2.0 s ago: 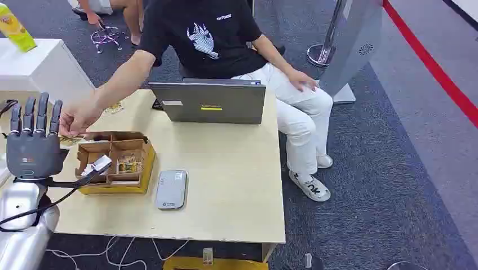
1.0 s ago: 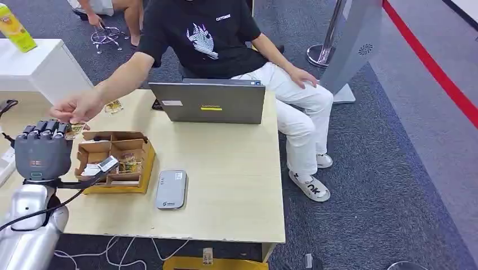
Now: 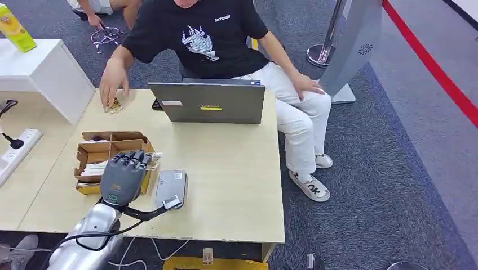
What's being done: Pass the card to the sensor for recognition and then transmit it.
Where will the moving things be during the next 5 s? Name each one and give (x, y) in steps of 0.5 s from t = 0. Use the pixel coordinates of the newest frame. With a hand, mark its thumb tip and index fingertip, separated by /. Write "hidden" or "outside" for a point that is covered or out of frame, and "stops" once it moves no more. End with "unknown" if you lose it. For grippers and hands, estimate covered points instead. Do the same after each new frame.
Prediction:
gold patterned card: (152, 160) (160, 163) (165, 176) (167, 180) (168, 181) (145, 160) (122, 139) (122, 131) (112, 106) (88, 102) (87, 107)
pale patterned card: (114, 107) (115, 109) (104, 155) hidden hidden hidden hidden hidden hidden hidden hidden
grey robot hand: (148, 166)/(149, 156) (154, 170)/(156, 161) (161, 181)/(164, 172) (163, 184)/(166, 175) (164, 185)/(167, 177) (141, 166)/(140, 156) (117, 147)/(113, 135) (118, 144)/(115, 129) (121, 147)/(118, 117) (123, 151)/(119, 113) (156, 179)/(155, 147)
human hand on the left: (125, 98)/(111, 104) (118, 106)/(110, 111) (95, 151)/(99, 158) (96, 149)/(99, 158) (103, 136)/(102, 146) (100, 132)/(91, 141) (96, 127)/(80, 136) (109, 126)/(96, 132) (106, 106)/(98, 114) (89, 101)/(83, 108) (81, 100)/(82, 118)
human hand on the right: (302, 99)/(322, 93) (298, 104)/(323, 107) (319, 75)/(330, 81) (323, 61)/(332, 66) (323, 51)/(332, 54) (308, 60)/(314, 65) (292, 69)/(297, 75) (292, 69)/(297, 75) (293, 69)/(298, 75) (285, 72)/(298, 75) (283, 73)/(298, 74)

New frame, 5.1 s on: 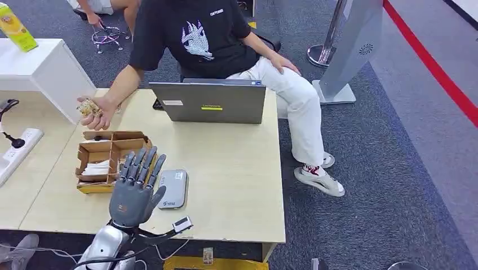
gold patterned card: (88, 107) (92, 111) hidden hidden (120, 125) (120, 125) (120, 125) hidden hidden hidden (124, 123)
gold patterned card: (117, 183) (117, 183) (117, 183) (118, 182) (119, 181) (125, 178) (127, 172) (119, 154) (112, 135) (118, 129) (124, 123)
grey robot hand: (164, 186)/(164, 155) (131, 185)/(124, 149) (119, 188)/(112, 151) (119, 187)/(112, 157) (120, 185)/(114, 163) (118, 183)/(116, 175) (118, 178)/(115, 169) (109, 161)/(105, 153) (100, 145)/(94, 135) (102, 145)/(88, 124) (104, 145)/(81, 113)
human hand on the left: (79, 99)/(82, 121) (84, 101)/(82, 120) (102, 123)/(92, 128) (101, 131)/(88, 134) (93, 134)/(80, 139) (90, 134)/(78, 139) (90, 134)/(77, 139) (100, 135)/(98, 145) (110, 134)/(119, 148) (114, 129)/(116, 135) (118, 124)/(113, 122)

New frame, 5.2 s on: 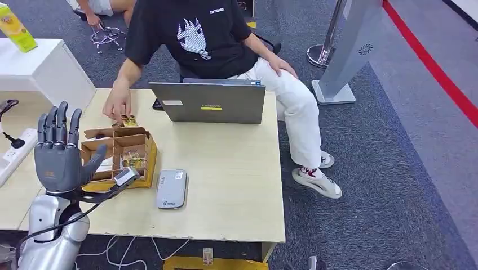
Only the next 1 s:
gold patterned card: (124, 123) (125, 121) (118, 113)
gold patterned card: (127, 120) (126, 119) (118, 112)
human hand on the left: (119, 122)/(111, 117) (124, 118)/(118, 123) (121, 108)/(109, 114)

